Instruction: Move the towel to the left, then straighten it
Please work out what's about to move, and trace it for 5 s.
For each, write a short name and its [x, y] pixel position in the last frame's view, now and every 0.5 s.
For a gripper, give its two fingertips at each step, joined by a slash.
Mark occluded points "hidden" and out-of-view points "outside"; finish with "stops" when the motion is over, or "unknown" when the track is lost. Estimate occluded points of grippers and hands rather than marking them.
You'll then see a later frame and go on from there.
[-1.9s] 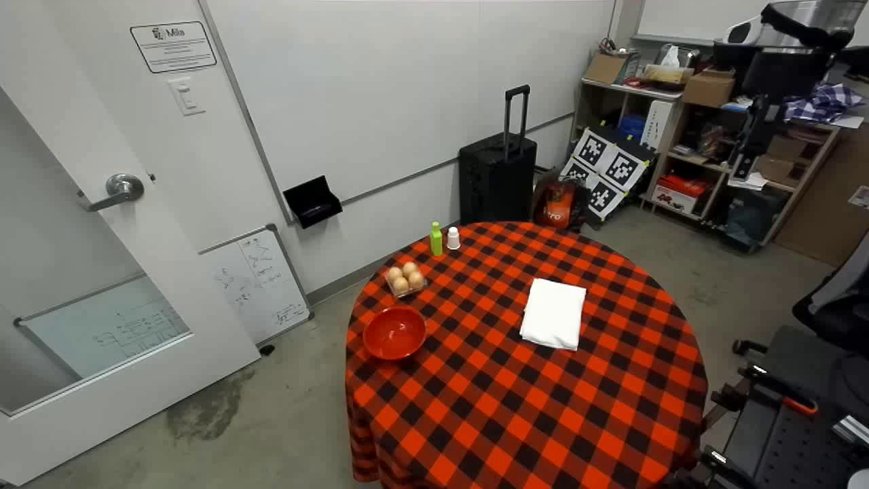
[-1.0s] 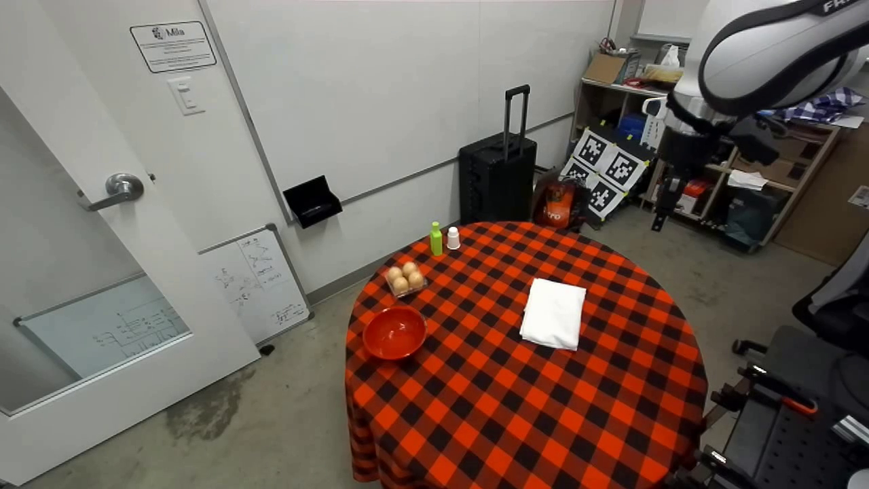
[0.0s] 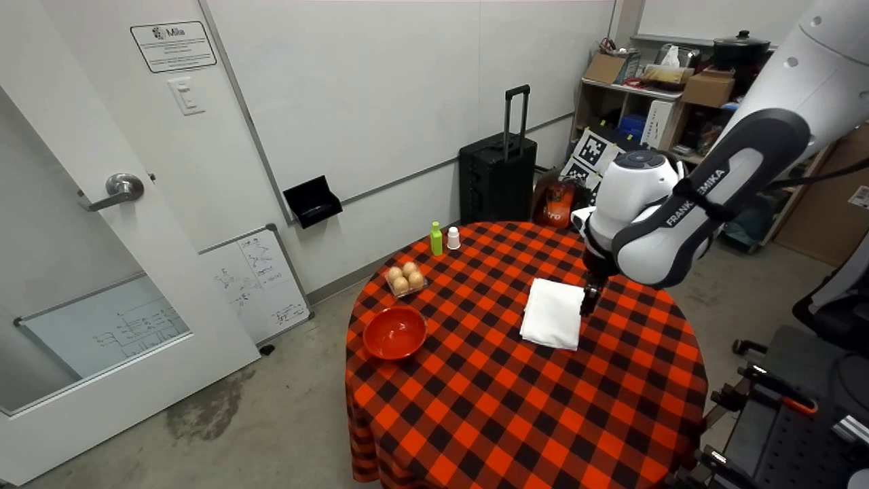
white towel with blue stripes: [554, 314] [554, 314] [554, 314] [553, 315] [551, 317] [549, 319] [537, 323] [517, 329] [500, 330] [488, 328] [462, 339]
gripper: [591, 285]/[584, 313] [573, 296]/[562, 324] [556, 298]/[545, 325] [554, 321]/[543, 350] [561, 322]/[552, 348] [549, 331]/[546, 341] [528, 337]/[527, 338] [498, 333]/[498, 334] [480, 322]/[479, 323] [476, 308]/[475, 309] [461, 310]/[460, 311]

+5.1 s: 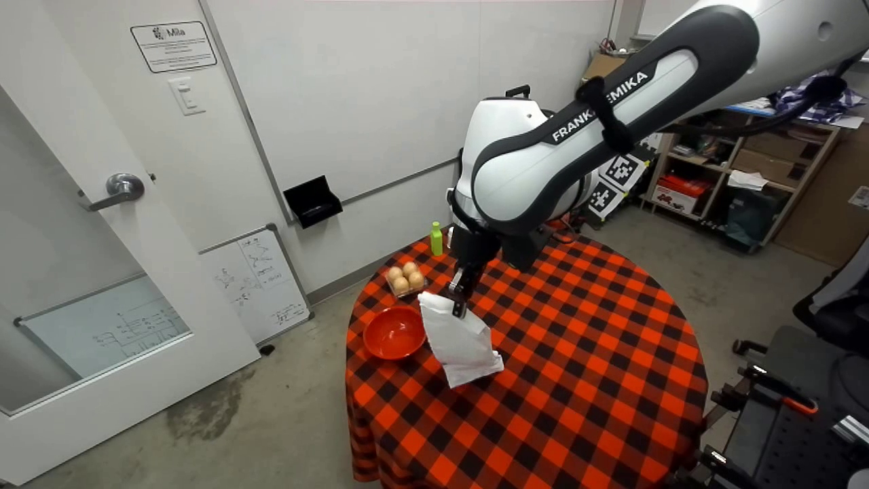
white towel with blue stripes: [459, 341] [460, 362] [474, 399] [484, 419] [493, 439] [502, 456] [496, 426] [498, 408] [502, 397] [505, 388] [506, 383]
gripper: [460, 313]/[459, 314] [462, 335]/[461, 336] [479, 360]/[479, 361] [504, 403]/[504, 405] [517, 441]/[517, 444] [513, 416]/[513, 418] [508, 368]/[508, 369] [519, 340]/[518, 341] [527, 314]/[527, 315] [527, 306]/[526, 310] [523, 290]/[518, 307]

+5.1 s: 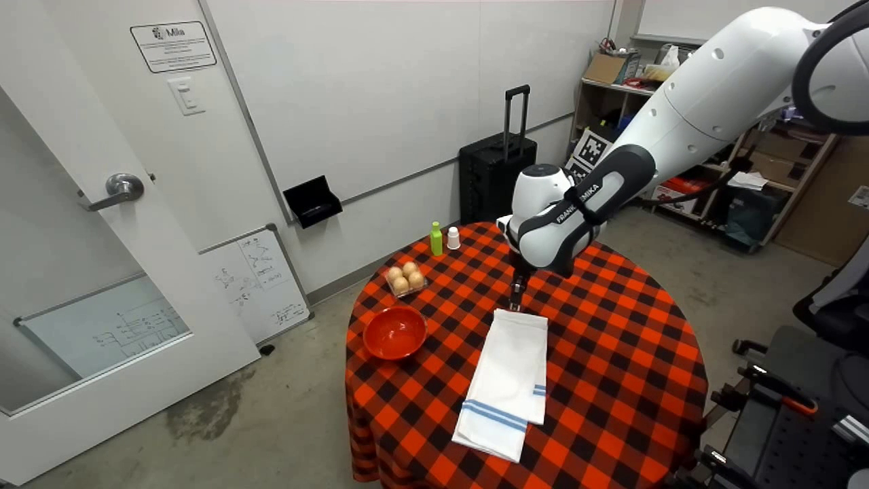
gripper: [521, 287]/[515, 308] [518, 317]/[511, 343] [523, 357]/[516, 390] [522, 368]/[516, 409] [518, 373]/[512, 417] [524, 398]/[521, 446] [523, 397]/[515, 441] [506, 398]/[492, 440] [514, 415]/[500, 459] [514, 420]/[501, 465] [511, 425]/[500, 461]

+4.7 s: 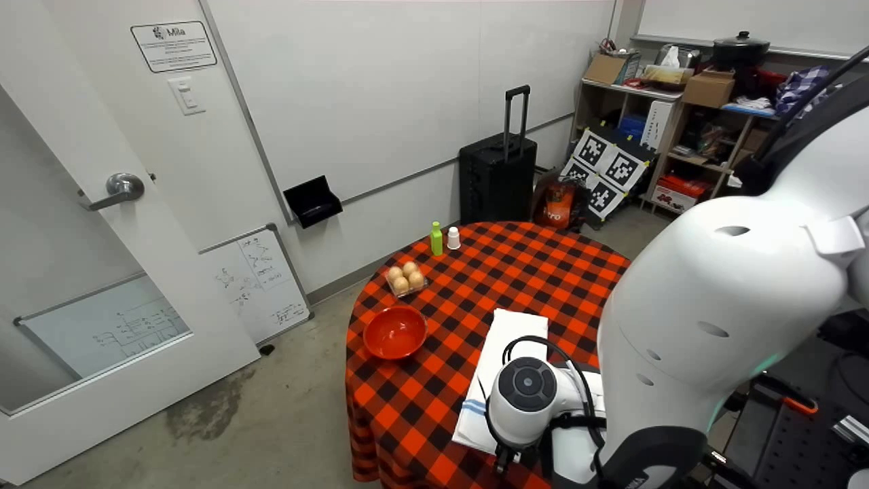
white towel with blue stripes: [506, 383] [506, 382] [505, 378] [502, 368] [505, 354] [511, 335] [518, 317] [519, 315] [520, 316] [520, 321] [520, 323]
gripper: [512, 421]/[500, 465] [509, 429]/[503, 453] [503, 427]/[502, 430] [483, 383]/[482, 386] [482, 311]/[481, 314] [498, 248]/[496, 250] [518, 224]/[517, 226] [533, 221]/[532, 222] [533, 220]/[531, 222] [533, 241]/[531, 243] [543, 244]/[541, 246]

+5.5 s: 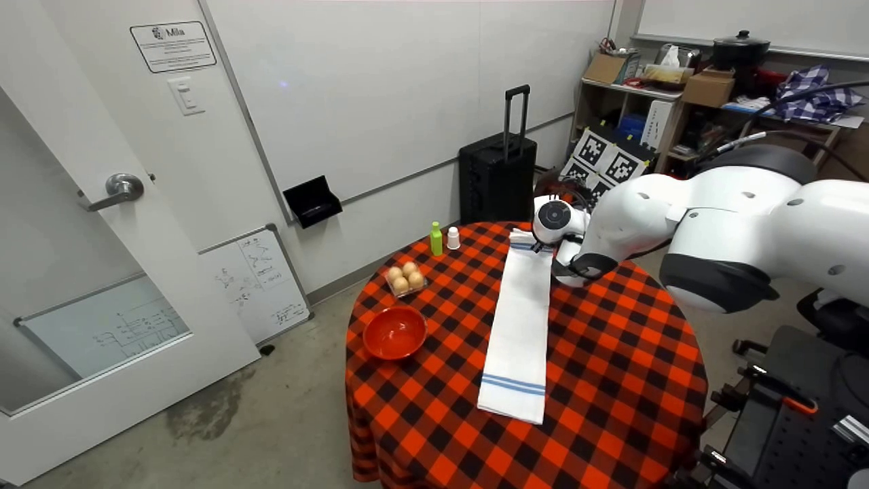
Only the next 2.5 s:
gripper: [547, 234]/[541, 242] [554, 225]/[538, 245] [542, 251]/[522, 270] [514, 231]/[494, 247] [547, 221]/[529, 235] [571, 223]/[554, 235]

